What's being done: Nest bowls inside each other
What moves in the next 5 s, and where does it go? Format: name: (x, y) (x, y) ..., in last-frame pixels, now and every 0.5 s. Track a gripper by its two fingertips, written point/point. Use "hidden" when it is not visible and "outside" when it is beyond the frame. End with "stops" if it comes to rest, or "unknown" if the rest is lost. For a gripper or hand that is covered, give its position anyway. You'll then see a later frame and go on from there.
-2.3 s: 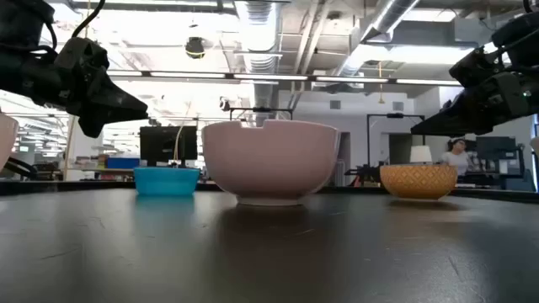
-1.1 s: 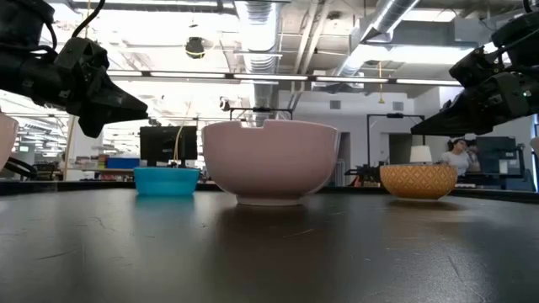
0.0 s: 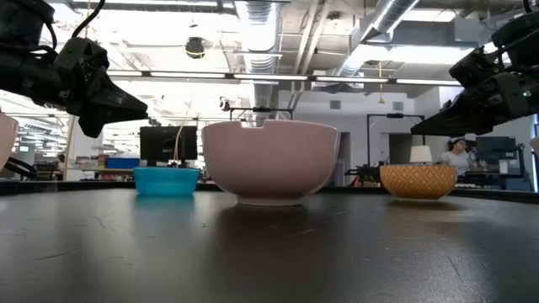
translucent peach bowl: (2, 145) (2, 145) (2, 145) (2, 145) (2, 145) (3, 148) (4, 151) (41, 146) (129, 126) (218, 107) (268, 99)
left gripper: (147, 107)/(148, 116) (149, 101)/(150, 111) (151, 96)/(151, 105) (149, 97)/(150, 105) (146, 100)/(148, 109) (145, 101)/(147, 110) (143, 102)/(146, 112) stops
right gripper: (411, 129)/(412, 133) (398, 65)/(397, 72) (387, 14)/(385, 24) outside outside outside outside (38, 111)/(38, 109) (133, 93)/(132, 91) (228, 75)/(226, 72) (283, 69)/(280, 65)

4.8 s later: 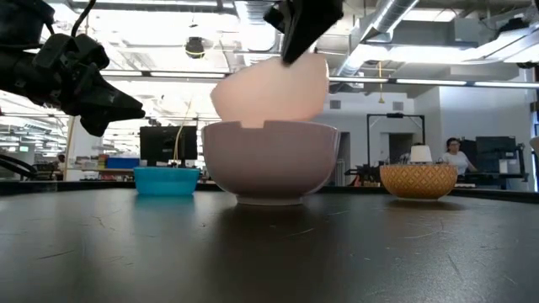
translucent peach bowl: (271, 96) (264, 103) (265, 117) (267, 132) (268, 140) (267, 144) (268, 150) stops
right gripper: (286, 65)/(283, 61) (279, 76)/(276, 73) (276, 90)/(273, 87) (275, 105)/(271, 101) (283, 107)/(279, 103) (298, 99)/(294, 96) (311, 116)/(307, 112) (339, 101)/(335, 98) outside outside outside

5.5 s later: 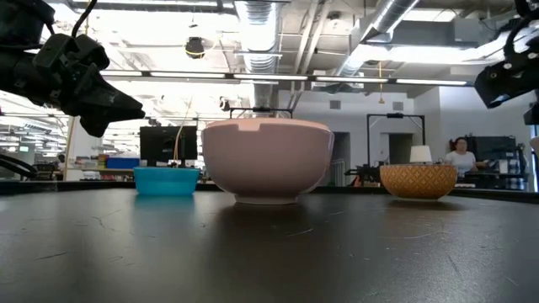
beige bowl: (537, 150) (420, 83) (312, 47) (254, 116) (267, 124) (272, 137) (265, 134) (270, 139) (270, 147) stops
right gripper: (537, 145)/(537, 147) (448, 81)/(445, 84) (359, 47)/(355, 50) (296, 118)/(293, 116) (302, 122)/(298, 120) (303, 128)/(298, 126) (296, 124)/(290, 123) (293, 124)/(288, 124) (294, 113)/(289, 112) (302, 106)/(298, 104) (314, 103)/(310, 101)

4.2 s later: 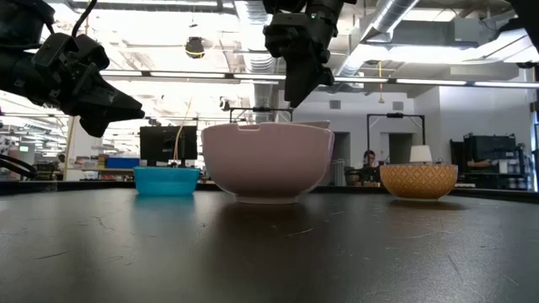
orange patterned bowl: (419, 181) (419, 181) (419, 181) (419, 181) (419, 181) (421, 181) (423, 181) (419, 173) (404, 151) (358, 103) (282, 71)
right gripper: (294, 108)/(291, 106) (307, 105)/(303, 103) (319, 102)/(315, 100) (399, 129)/(395, 127) (447, 161)/(431, 159) (447, 166)/(435, 165) (446, 172)/(439, 171) (441, 167)/(436, 166) (428, 146)/(424, 144) (385, 99)/(381, 97) (313, 71)/(309, 68)

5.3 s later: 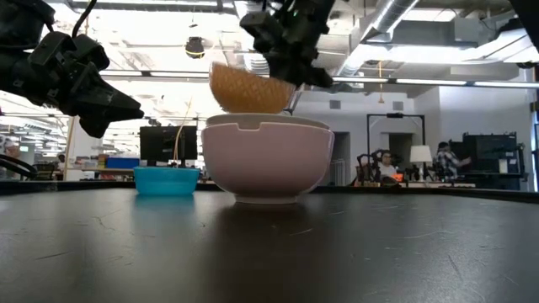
orange patterned bowl: (251, 92) (262, 109) (264, 126) hidden hidden hidden hidden hidden hidden hidden hidden
blue plastic bowl: (166, 181) (166, 181) (166, 181) (166, 181) (166, 181) (166, 181) (166, 181) (166, 181) (168, 181) (179, 178) (202, 105)
left gripper: (141, 105)/(144, 115) (141, 105)/(144, 115) (141, 105)/(144, 115) (141, 105)/(144, 115) (140, 108)/(144, 117) (141, 110)/(144, 119) (141, 114)/(144, 122) (141, 118)/(144, 126) stops
right gripper: (282, 93)/(278, 90) (291, 109)/(286, 108) (293, 128)/(288, 126) (290, 139)/(284, 137) (281, 123)/(267, 118) (246, 118)/(233, 111) (214, 151)/(200, 145) (200, 171)/(181, 168) (198, 175)/(192, 173) (207, 172)/(203, 170) (228, 109)/(224, 106)

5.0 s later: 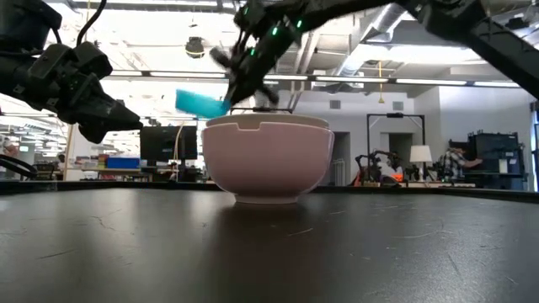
blue plastic bowl: (202, 105) (235, 24) (271, 45) (264, 115) hidden hidden hidden hidden hidden hidden hidden
right gripper: (228, 109)/(224, 106) (259, 30)/(254, 26) (289, 44)/(285, 40) (290, 115)/(285, 113) (293, 113)/(286, 109) (303, 99)/(295, 94) (342, 65)/(340, 56) (391, 103)/(395, 95) (410, 109)/(414, 102) (412, 111)/(416, 104) (413, 113)/(417, 106)

